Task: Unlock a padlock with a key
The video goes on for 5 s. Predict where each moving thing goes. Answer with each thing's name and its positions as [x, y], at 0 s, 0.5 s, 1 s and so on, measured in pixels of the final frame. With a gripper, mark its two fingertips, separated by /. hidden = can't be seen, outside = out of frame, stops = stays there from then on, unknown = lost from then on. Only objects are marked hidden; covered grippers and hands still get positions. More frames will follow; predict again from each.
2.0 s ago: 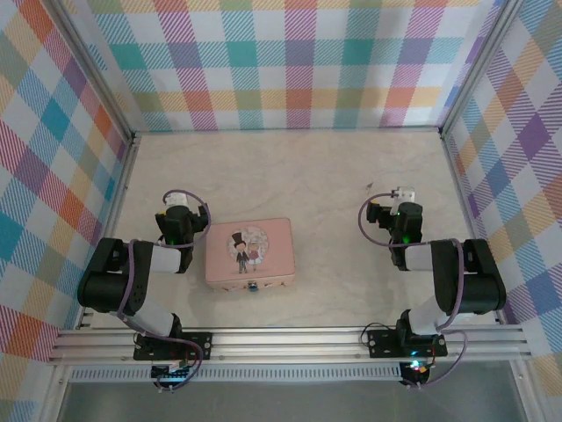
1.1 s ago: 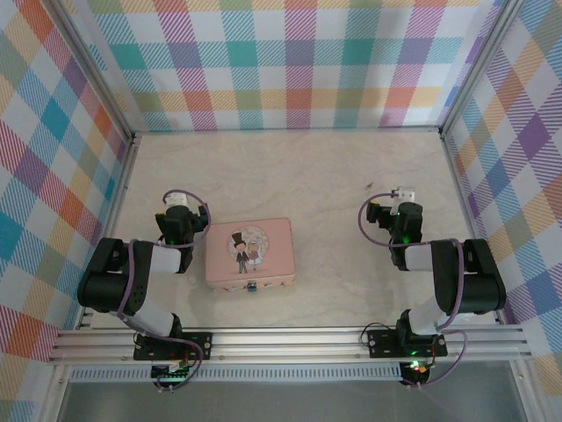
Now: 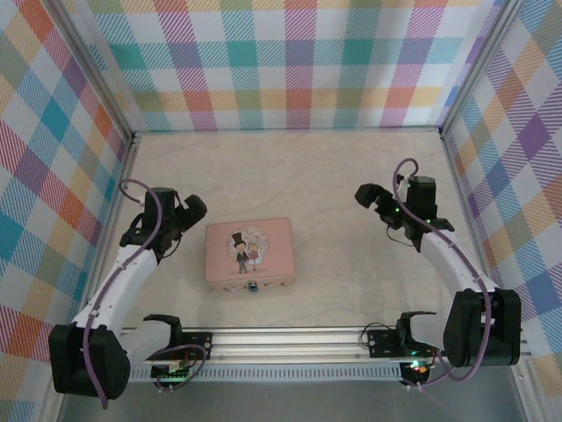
pink decorated box: [250, 254] [250, 254] [268, 254] [280, 246] [290, 227] [293, 218] stops
small blue padlock: [253, 287] [253, 287] [269, 287] [281, 279] [290, 258] [294, 248] stops
robot's left gripper: [168, 220]/[195, 203] [197, 250]/[218, 233] [222, 249]/[241, 236] [237, 240]/[258, 229] [251, 220]/[272, 209] [254, 211]/[277, 199] [250, 208]/[275, 197] [243, 211]/[272, 203] [258, 212]/[285, 210] [264, 213]/[292, 212] [264, 213]/[292, 212]
robot's right gripper: [360, 191]/[380, 205] [322, 223]/[340, 233] [302, 233]/[318, 242] [307, 228]/[322, 236] [317, 209]/[332, 218] [319, 199]/[335, 208] [321, 197]/[338, 207] [360, 183]/[375, 192] [370, 180]/[382, 185] [367, 180]/[378, 184] [366, 185]/[374, 188]

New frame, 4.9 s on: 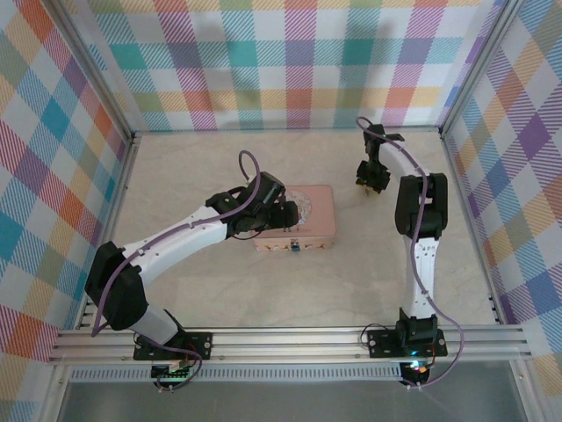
small keys on a ring: [369, 187] [369, 189] [368, 185] [362, 173] [348, 157] [329, 155] [318, 162] [305, 165] [299, 169] [299, 176] [300, 180]
robot's left gripper: [264, 213]/[292, 212] [264, 213]/[291, 212] [264, 213]/[291, 212] [264, 210]/[291, 207] [274, 186]/[293, 178] [292, 169]/[304, 158] [304, 172]/[305, 151] [309, 170]/[307, 149] [311, 165]/[308, 150] [309, 167]/[307, 156] [307, 166]/[306, 160]
robot's right gripper: [366, 184]/[375, 187] [370, 186]/[372, 186] [371, 187]/[371, 187] [368, 164]/[368, 165] [349, 150]/[350, 150] [328, 145]/[328, 145] [318, 156]/[319, 156] [306, 159]/[306, 159] [300, 164]/[301, 164] [301, 172]/[301, 172] [302, 176]/[302, 177]

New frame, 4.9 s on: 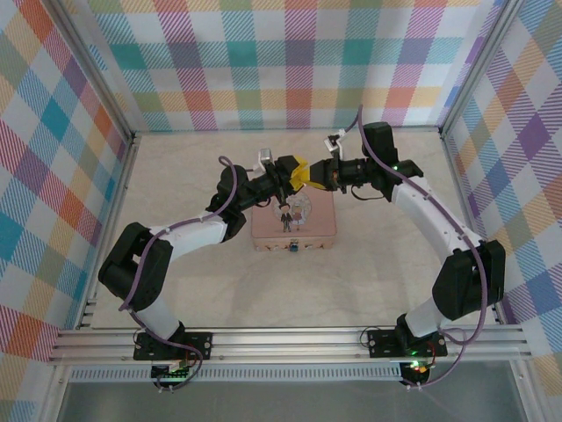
small keys on a ring: [299, 179] [300, 181] [299, 181] [289, 180] [280, 177] [282, 168] [289, 164] stops
robot's left gripper: [307, 166]/[306, 159] [305, 166]/[305, 163] [302, 165]/[302, 164] [292, 167]/[292, 167] [281, 160]/[281, 160] [285, 145]/[285, 145] [291, 139]/[292, 139] [297, 139]/[297, 139] [296, 138]/[296, 138] [292, 137]/[293, 137] [290, 137]/[290, 137]
robot's right gripper: [302, 176]/[302, 177] [302, 178]/[303, 178] [301, 177]/[304, 180] [310, 180]/[315, 183] [315, 182]/[321, 184] [312, 166]/[319, 168] [314, 155]/[315, 155] [304, 156]/[303, 154] [300, 152]/[298, 151] [297, 151]/[295, 151] [295, 151]/[294, 151]

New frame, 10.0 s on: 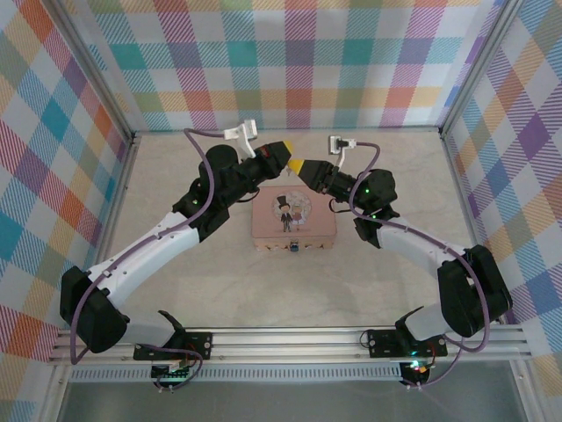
small keys on a ring: [289, 169] [290, 171] [290, 171] [290, 172] [292, 172] [331, 180] hidden hidden hidden hidden hidden
small blue padlock: [294, 247] [294, 247] [294, 247] [294, 247] [294, 247] [294, 247] [294, 247] [297, 244] [291, 239] [287, 235] [285, 235]
robot's left gripper: [288, 141]/[289, 141] [290, 143]/[290, 143] [289, 142]/[289, 142] [287, 145]/[293, 144] [269, 147]/[282, 143] [242, 197]/[267, 189] [241, 207]/[268, 197] [257, 195]/[282, 184] [255, 179]/[279, 166] [234, 192]/[261, 182] [257, 229]/[283, 226]
robot's right gripper: [293, 159]/[292, 159] [292, 159]/[292, 159] [292, 159]/[292, 159] [293, 161]/[293, 161] [297, 161]/[297, 161] [335, 170]/[335, 170] [354, 197]/[354, 197] [354, 210]/[355, 210] [340, 212]/[340, 213] [347, 204]/[348, 204] [343, 171]/[344, 171]

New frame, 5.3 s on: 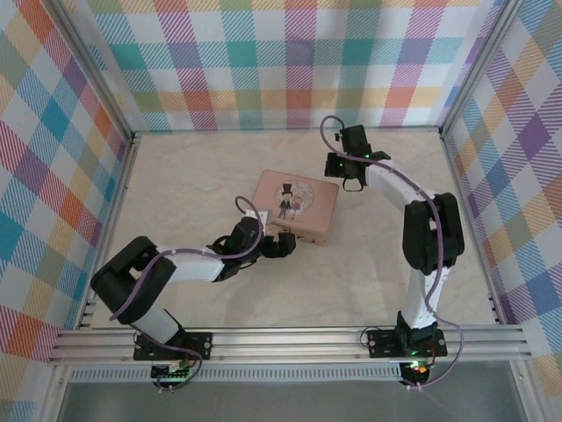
small blue padlock: [285, 235] [291, 232] [299, 232] [303, 231] [304, 233] [305, 234] [299, 233] [292, 231] [296, 231] stops
robot's left gripper: [268, 231]/[293, 235] [284, 228]/[307, 239] [297, 230]/[315, 241] [300, 229]/[314, 236] [292, 225]/[313, 234] [301, 230]/[317, 240] [300, 228]/[315, 235] [289, 225]/[308, 231] [298, 229]/[310, 234] stops
robot's right gripper: [333, 163]/[334, 163] [324, 164]/[324, 164] [323, 166]/[324, 166] [322, 165]/[323, 165] [319, 165]/[320, 165] [318, 166]/[318, 166] [316, 166]/[317, 166] [316, 167]/[317, 167] [317, 167]/[317, 167] [317, 167]/[317, 167] [329, 156]/[330, 156]

